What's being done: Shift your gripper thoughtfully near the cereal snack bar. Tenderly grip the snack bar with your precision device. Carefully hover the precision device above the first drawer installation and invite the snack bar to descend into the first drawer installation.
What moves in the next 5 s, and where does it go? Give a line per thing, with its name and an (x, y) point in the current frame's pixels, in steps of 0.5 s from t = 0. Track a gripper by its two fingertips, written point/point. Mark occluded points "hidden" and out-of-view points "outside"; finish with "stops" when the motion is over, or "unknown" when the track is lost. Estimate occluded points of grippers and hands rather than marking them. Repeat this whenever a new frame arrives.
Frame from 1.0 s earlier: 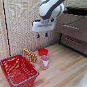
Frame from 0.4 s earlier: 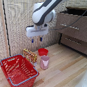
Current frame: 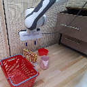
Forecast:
yellow cereal snack bar box: (30, 57) (30, 57) (30, 57) (30, 58) (29, 51) (31, 41) (34, 29) (40, 18) (51, 5) hidden hidden
gripper: (35, 44)/(27, 45) (31, 49)/(24, 51) (30, 53)/(23, 55) (29, 54)/(23, 55) (27, 49)/(25, 49) (29, 39)/(26, 39) (32, 28)/(29, 29) (36, 14)/(33, 15) outside/(45, 0) outside outside

